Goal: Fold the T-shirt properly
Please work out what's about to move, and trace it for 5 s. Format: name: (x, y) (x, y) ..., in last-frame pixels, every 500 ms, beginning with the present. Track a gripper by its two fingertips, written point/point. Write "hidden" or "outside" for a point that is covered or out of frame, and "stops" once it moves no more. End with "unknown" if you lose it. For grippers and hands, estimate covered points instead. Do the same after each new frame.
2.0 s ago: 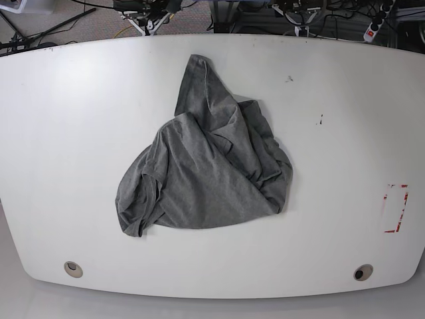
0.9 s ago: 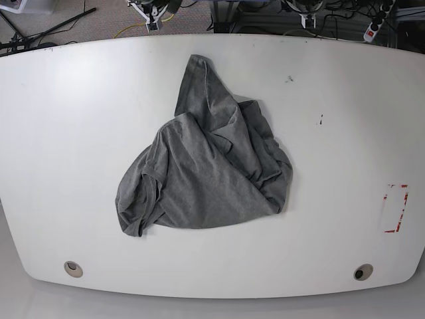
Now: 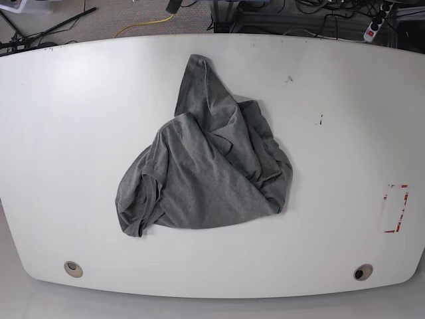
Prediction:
robot's left gripper: outside (350, 2)/(329, 1) (357, 21)/(335, 21) (358, 37)/(335, 37) (360, 46)/(327, 47) (364, 66)/(331, 68) (364, 73)/(331, 72) stops
robot's right gripper: outside outside (130, 20)/(122, 20) (130, 64)/(122, 64) (143, 110)/(125, 113) (155, 157)/(133, 163) (163, 162)/(143, 165) (164, 166)/(145, 168) (160, 168)/(141, 169) (163, 165)/(144, 166) (172, 167)/(153, 168)

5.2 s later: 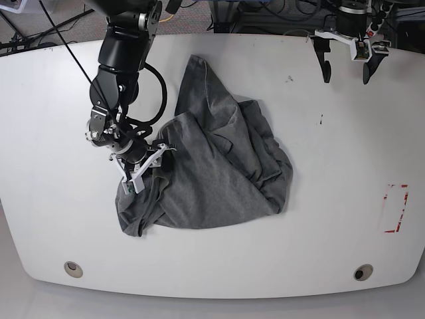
grey T-shirt: (207, 163) (207, 163) (207, 163) (207, 164) (209, 165) (210, 166) (223, 183) (245, 213) (266, 263) (256, 263) (239, 206)
robot's left gripper: (365, 79)/(331, 78) (337, 90)/(303, 87) (292, 114)/(260, 105) (279, 118)/(250, 106) (258, 120)/(249, 115) (267, 124)/(266, 123) (331, 160)/(330, 159) (395, 209)/(394, 209) outside outside (424, 187)/(423, 186)
robot's right gripper: (167, 171)/(157, 171) (153, 183)/(151, 183) (133, 195)/(131, 195) (127, 199)/(125, 199) (124, 199)/(123, 199) (117, 207)/(115, 208) (103, 262)/(101, 262) outside outside outside (71, 249)/(70, 249)

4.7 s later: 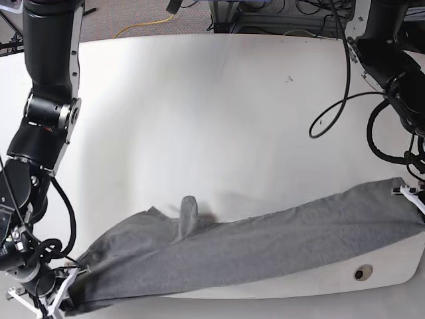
grey T-shirt: (246, 247) (234, 179) (241, 161) (243, 143) (244, 139) stops
robot's left gripper: outside (413, 166)/(412, 166) (397, 111)/(396, 111) (390, 89)/(389, 88) (394, 93)/(373, 84) (407, 110)/(385, 103) (410, 114)/(388, 108) (413, 124)/(391, 119) (420, 146)/(392, 145) (404, 162)/(380, 166) (386, 168)/(363, 171)
robot's right gripper: (69, 307)/(67, 308) (74, 215)/(73, 216) (77, 137)/(75, 137) (87, 103)/(86, 103) (95, 102)/(63, 106) (105, 153)/(75, 155) (125, 190)/(100, 188) (138, 185)/(117, 183) (135, 185)/(134, 185) stops

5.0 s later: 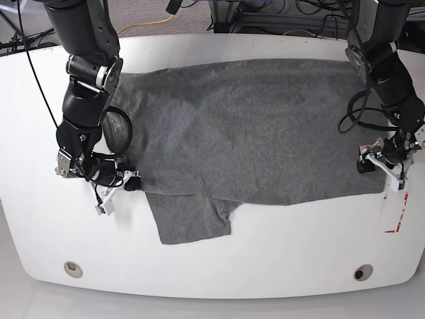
grey T-shirt: (244, 138) (243, 137) (242, 137) (253, 191) (264, 244) (265, 278) (250, 248) (236, 199) (226, 167) (225, 144) (226, 137)
robot's left gripper: (386, 168)/(363, 171) (367, 173)/(360, 173) (375, 171)/(374, 171) (391, 206)/(390, 206) outside outside (419, 267)/(418, 267) (394, 193)/(393, 192) (381, 131)/(379, 131) (379, 93)/(378, 92) (383, 88)/(382, 88)
robot's right gripper: (136, 185)/(135, 185) (134, 185)/(133, 185) (122, 201)/(121, 201) (108, 246)/(107, 246) outside outside (58, 271)/(57, 271) (72, 197)/(71, 197) (86, 139)/(84, 139) (98, 98)/(96, 99) (100, 89)/(99, 90)

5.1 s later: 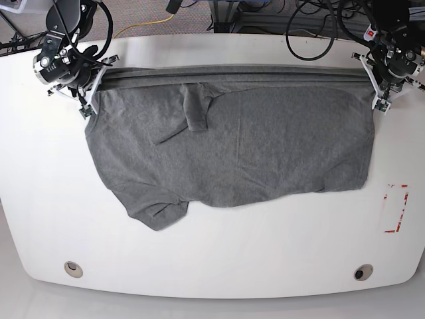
grey T-shirt: (226, 136) (225, 132) (224, 127) (223, 126) (222, 124) stops
robot's left gripper: (382, 88)/(381, 88) (376, 92)/(375, 92) (390, 97)/(371, 88) (404, 110)/(383, 104) (407, 123)/(386, 119) (378, 102)/(358, 95) (371, 94)/(352, 87) (367, 87)/(348, 81) stops
robot's right gripper: (96, 86)/(95, 87) (100, 72)/(98, 73) (108, 68)/(92, 74) (99, 68)/(83, 72) (104, 72)/(88, 76) (115, 97)/(99, 103) (129, 102)/(113, 107) (138, 119)/(123, 124) (161, 127)/(147, 133) (146, 130)/(131, 136) (156, 123)/(142, 129)

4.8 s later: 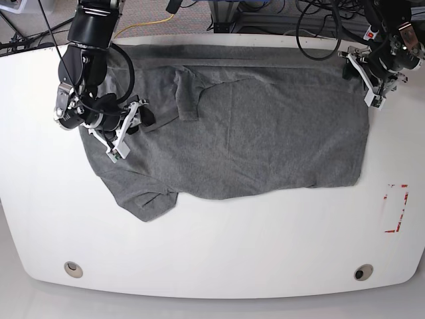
grey T-shirt: (221, 123) (221, 123) (223, 124) (224, 127) (223, 129) (222, 131) (221, 132) stops
robot's left gripper: (366, 88)/(347, 81) (366, 88)/(347, 82) (366, 88)/(347, 81) (366, 88)/(347, 81) (366, 88)/(347, 82) (352, 98)/(332, 88) (352, 92)/(333, 82) (351, 75)/(331, 65) (355, 81)/(336, 72) (355, 80)/(336, 71) (361, 89)/(341, 81)
robot's right gripper: (152, 123)/(138, 129) (151, 126)/(150, 126) (142, 149)/(141, 149) (143, 161)/(143, 162) (136, 158)/(113, 166) (108, 103)/(82, 114) (97, 70)/(70, 79) (94, 74)/(81, 78) (92, 76)/(80, 79) (74, 80)/(62, 85) (86, 75)/(63, 83)

